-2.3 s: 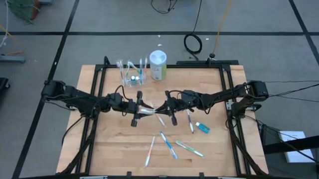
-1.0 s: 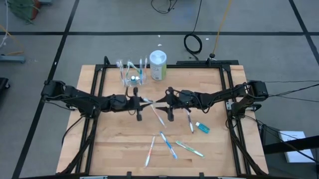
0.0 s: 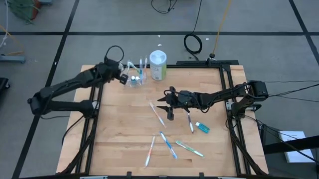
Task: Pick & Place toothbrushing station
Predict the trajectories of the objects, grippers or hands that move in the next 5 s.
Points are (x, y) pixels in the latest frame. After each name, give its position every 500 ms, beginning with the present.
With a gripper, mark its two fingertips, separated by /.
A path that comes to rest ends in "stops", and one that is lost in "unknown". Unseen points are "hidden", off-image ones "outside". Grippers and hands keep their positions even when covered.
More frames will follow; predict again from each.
red and white toothbrush: (158, 115) (158, 115) (158, 115) (158, 115) (158, 115) (158, 115) (158, 115) (158, 116) (157, 115) (159, 110) (168, 105)
robot's left gripper: (120, 69)/(121, 70) (122, 73)/(123, 74) (122, 73)/(124, 74) (122, 72)/(124, 74) (118, 73)/(122, 76) (119, 73)/(123, 77) (123, 77)/(126, 81) (127, 81)/(130, 85) (128, 81)/(131, 85) (136, 82)/(138, 88) (152, 93)/(152, 99)
robot's right gripper: (157, 106)/(158, 101) (157, 106)/(158, 101) (157, 106)/(158, 101) (157, 106)/(158, 101) (158, 106)/(158, 101) (155, 106)/(156, 101) (152, 108)/(154, 104) (153, 112)/(154, 108) (153, 111)/(154, 110) (153, 106)/(153, 106) (166, 102)/(166, 102)

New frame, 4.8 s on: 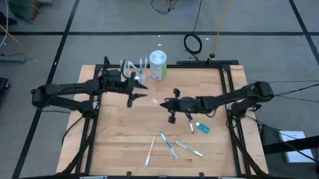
red and white toothbrush: (164, 106) (174, 104) (171, 105) (169, 106) (169, 106) (169, 105) (167, 102) (157, 90) (148, 78) (142, 71) (143, 70)
robot's left gripper: (148, 88)/(147, 94) (157, 99)/(157, 105) (166, 104)/(165, 110) (168, 103)/(168, 109) (168, 100)/(168, 106) (168, 102)/(168, 104) (167, 101)/(167, 103) (147, 75)/(147, 76) (141, 69)/(141, 70) (142, 72)/(143, 73) (140, 71)/(142, 73)
robot's right gripper: (160, 104)/(160, 104) (170, 100)/(170, 100) (167, 101)/(167, 101) (165, 102)/(165, 102) (165, 102)/(165, 102) (165, 102)/(165, 102) (166, 104)/(166, 100) (169, 105)/(169, 100) stops

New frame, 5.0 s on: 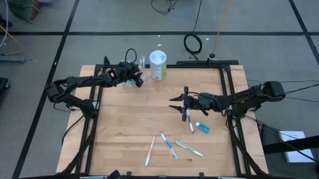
orange and white toothbrush: (150, 152) (150, 152) (150, 152) (150, 152) (150, 152) (150, 148) (138, 130) (128, 93) (121, 74) (122, 72) (123, 75)
robot's left gripper: (140, 71)/(142, 73) (139, 66)/(143, 69) (152, 84)/(154, 89) (150, 123)/(150, 127) (151, 137)/(152, 142) (152, 137)/(153, 141) (149, 132)/(149, 132) (137, 88)/(137, 88) (123, 67)/(123, 67) (121, 67)/(121, 67) (122, 73)/(122, 74)
robot's right gripper: (169, 105)/(169, 100) (169, 105)/(169, 100) (169, 105)/(169, 100) (169, 105)/(169, 100) (169, 106)/(170, 102) (170, 115)/(170, 111) (169, 112)/(169, 107) (169, 108)/(169, 103) stops

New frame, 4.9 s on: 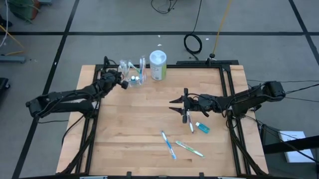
purple and white toothbrush: (190, 120) (190, 120) (190, 120) (190, 120) (190, 120) (187, 118) (180, 112) (169, 100) (149, 80) (138, 65) (137, 67)
robot's left gripper: (122, 73)/(122, 73) (119, 74)/(122, 76) (119, 74)/(123, 76) (120, 77)/(124, 79) (120, 77)/(124, 79) (120, 77)/(124, 79) (120, 77)/(124, 79) (120, 77)/(124, 79) (122, 76)/(125, 79) (123, 78)/(127, 81) (124, 78)/(127, 82)
robot's right gripper: (169, 107)/(169, 102) (169, 107)/(169, 103) (169, 106)/(170, 102) (185, 104)/(188, 102) (187, 111)/(190, 109) (186, 114)/(189, 111) (177, 109)/(177, 109) (169, 94)/(169, 94) (143, 78)/(143, 78) (137, 58)/(137, 58) (133, 67)/(133, 67)

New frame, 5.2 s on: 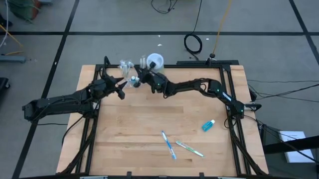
red and white toothbrush: (143, 70) (143, 70) (143, 70) (143, 70) (143, 70) (143, 70) (143, 70) (143, 70) (143, 70) (143, 73) (149, 87)
purple and white toothbrush: (136, 71) (138, 64) (137, 69) (138, 68) (138, 70) (140, 75) (143, 79) (157, 86) (168, 91) (168, 91) (164, 94)
clear toothbrush holder: (134, 79) (134, 79) (134, 79) (134, 79) (134, 79) (134, 79) (134, 79) (134, 79) (134, 79) (135, 83) (140, 96)
robot's left gripper: (124, 78)/(127, 81) (124, 78)/(127, 81) (124, 78)/(127, 81) (124, 78)/(127, 81) (124, 78)/(127, 81) (123, 83)/(125, 87) (126, 81)/(128, 85) (127, 79)/(128, 83) (128, 84)/(128, 84) (130, 87)/(130, 87) (135, 101)/(135, 102)
robot's right gripper: (135, 66)/(135, 66) (137, 60)/(137, 60) (132, 70)/(132, 70) (138, 63)/(138, 63) (137, 63)/(137, 63) (138, 71)/(138, 71) (141, 77)/(141, 77) (157, 84)/(157, 84) (166, 87)/(166, 87) (166, 87)/(166, 87) (161, 91)/(161, 91)

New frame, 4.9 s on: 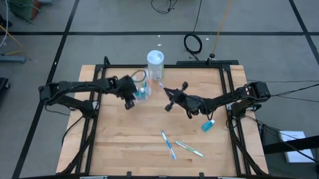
red and white toothbrush: (147, 83) (151, 94) stops
purple and white toothbrush: (166, 92) (156, 97) (151, 94) (151, 95) stops
clear toothbrush holder: (139, 93) (141, 102) stops
robot's left gripper: (135, 99)/(135, 99) (136, 107)/(136, 108) (136, 110)/(136, 111) (135, 109)/(136, 113) (137, 105)/(137, 110) (136, 99)/(136, 105) (136, 99)/(137, 105) (136, 99)/(137, 105) (138, 99)/(139, 104) (143, 96)/(143, 102) (144, 91)/(145, 97)
robot's right gripper: (164, 88)/(164, 88) (155, 93)/(155, 93) (145, 89)/(145, 89) (146, 92)/(146, 92) (147, 95)/(147, 95) (154, 96)/(155, 95) (159, 100)/(163, 96) (174, 107)/(179, 103) (171, 112)/(173, 108) (198, 126)/(202, 125) (210, 122)/(215, 122)

